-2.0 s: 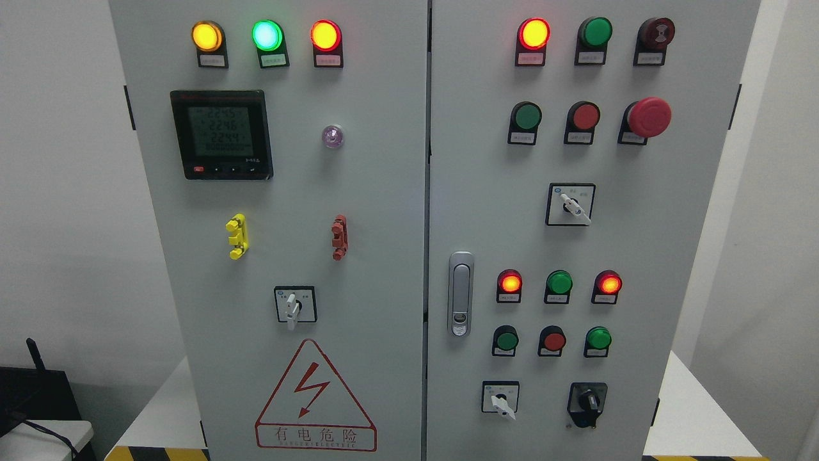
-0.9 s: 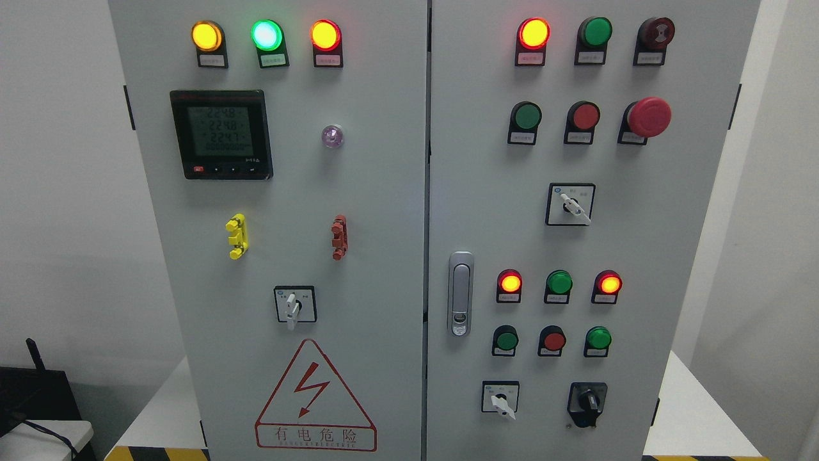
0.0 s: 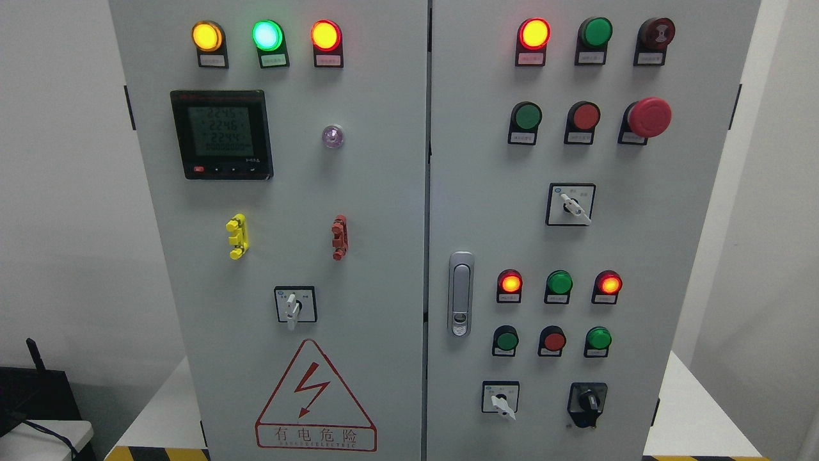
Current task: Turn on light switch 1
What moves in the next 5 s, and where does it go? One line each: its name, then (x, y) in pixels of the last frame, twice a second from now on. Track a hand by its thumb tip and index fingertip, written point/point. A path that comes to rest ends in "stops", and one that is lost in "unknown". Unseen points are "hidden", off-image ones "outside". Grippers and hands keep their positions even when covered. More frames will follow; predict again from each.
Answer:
grey robot hand: outside outside outside outside outside (168, 382)/(175, 364) (214, 367)/(214, 352) (265, 350)/(253, 345) (283, 340)/(265, 347) (288, 328)/(264, 343) (290, 319)/(265, 335)

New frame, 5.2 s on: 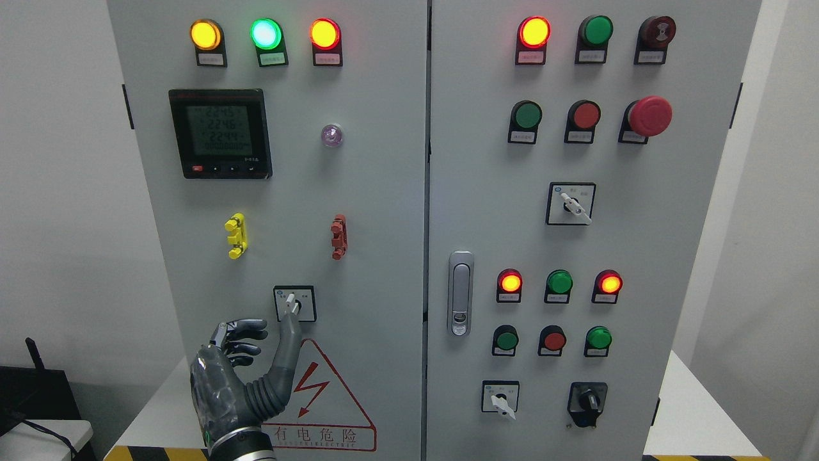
grey robot hand: (290, 315)/(266, 332) (293, 313)/(271, 332) (297, 310)/(278, 332) (303, 308)/(285, 331) (304, 305)/(288, 329) (305, 303)/(290, 328) (303, 303)/(290, 328) stops

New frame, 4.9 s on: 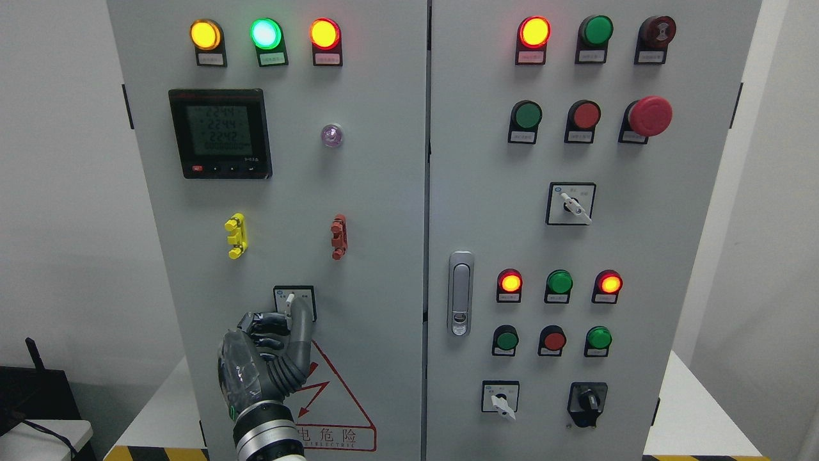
grey robot hand: (299, 300)/(289, 324) (298, 300)/(289, 324) (297, 299)/(289, 323) (296, 298)/(289, 323) (292, 298)/(289, 322) (289, 298)/(290, 321) (287, 298)/(292, 320) (295, 296)/(292, 322) (302, 296)/(292, 325) (302, 304)/(292, 334) (296, 323)/(286, 353)

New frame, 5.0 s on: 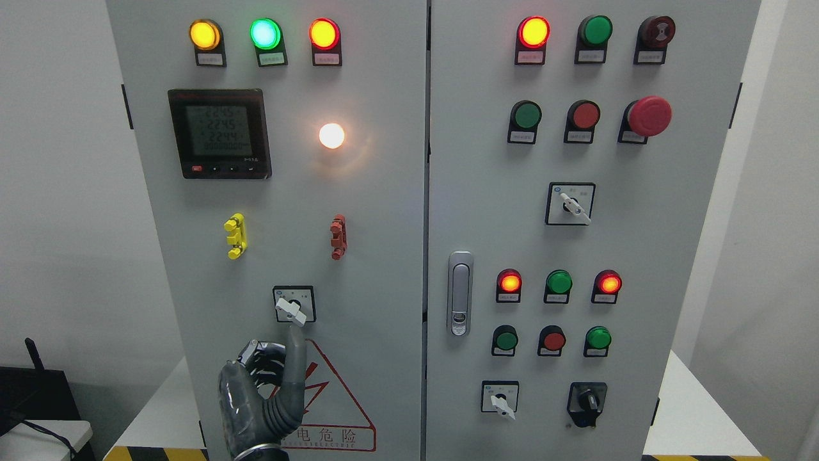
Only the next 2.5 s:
grey robot hand: (296, 324)/(285, 353) (271, 438)/(263, 439) outside outside outside outside

